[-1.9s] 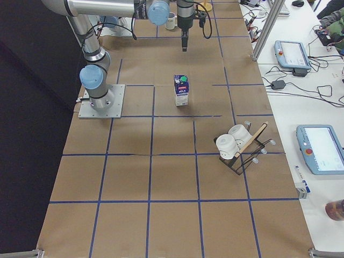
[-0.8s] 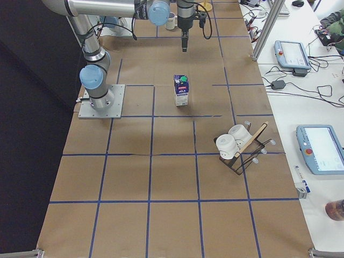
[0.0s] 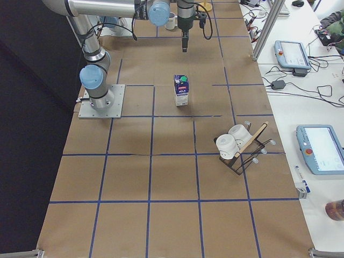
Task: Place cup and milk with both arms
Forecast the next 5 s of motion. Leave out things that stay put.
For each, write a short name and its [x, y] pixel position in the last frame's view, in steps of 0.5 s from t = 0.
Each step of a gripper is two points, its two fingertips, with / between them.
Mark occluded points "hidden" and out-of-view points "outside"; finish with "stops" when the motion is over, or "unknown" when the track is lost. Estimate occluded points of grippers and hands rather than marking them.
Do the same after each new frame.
white cup: [170, 21] [170, 21] [170, 21] [170, 21] [170, 21] [170, 21] [172, 21] [180, 24] [189, 26] [197, 30] [204, 44]
robot's left gripper: outside/[175, 2] outside/[175, 2] outside/[173, 5] [171, 2]/[170, 8] [171, 6]/[171, 12] [172, 9]/[171, 15] [171, 13]/[171, 17] [171, 16]/[171, 16] [182, 15]/[182, 15] [198, 24]/[198, 24] [204, 38]/[204, 39]

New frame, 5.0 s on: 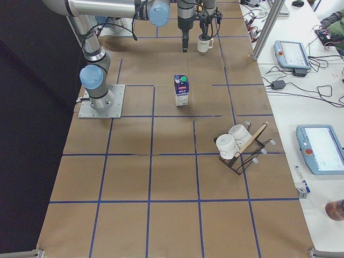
blue and white milk carton: [181, 90] [181, 90] [181, 90] [181, 90] [181, 90] [181, 90] [181, 90] [181, 90] [183, 89] [185, 89] [191, 76]
robot's left gripper: [204, 37]/[204, 38] [204, 42]/[204, 43] [205, 40]/[204, 44] [203, 27]/[203, 36] outside/[188, 6] outside outside stops
robot's right gripper: [185, 41]/[185, 52] [186, 41]/[185, 52] [186, 42]/[185, 53] [188, 55]/[188, 67] [184, 62]/[184, 75] [180, 67]/[180, 80] [182, 73]/[184, 85] [183, 77]/[185, 89] [183, 80]/[184, 88] [186, 80]/[186, 86] [193, 68]/[195, 75]

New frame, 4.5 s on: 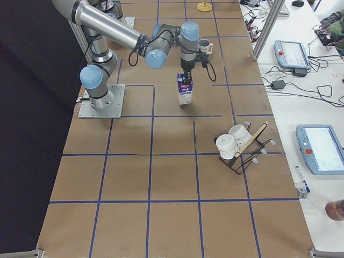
blue and white milk carton: [185, 89] [192, 75] [199, 62] [206, 49] [206, 49] [206, 50] [209, 52] stops
robot's right gripper: [186, 79]/[187, 85] [194, 67]/[195, 74] [206, 50]/[206, 56] [210, 40]/[210, 44] [211, 41]/[211, 46] [210, 41]/[209, 46] [211, 36]/[211, 45] [205, 33]/[205, 43] [185, 44]/[185, 55] [179, 45]/[179, 56] [179, 45]/[179, 56]

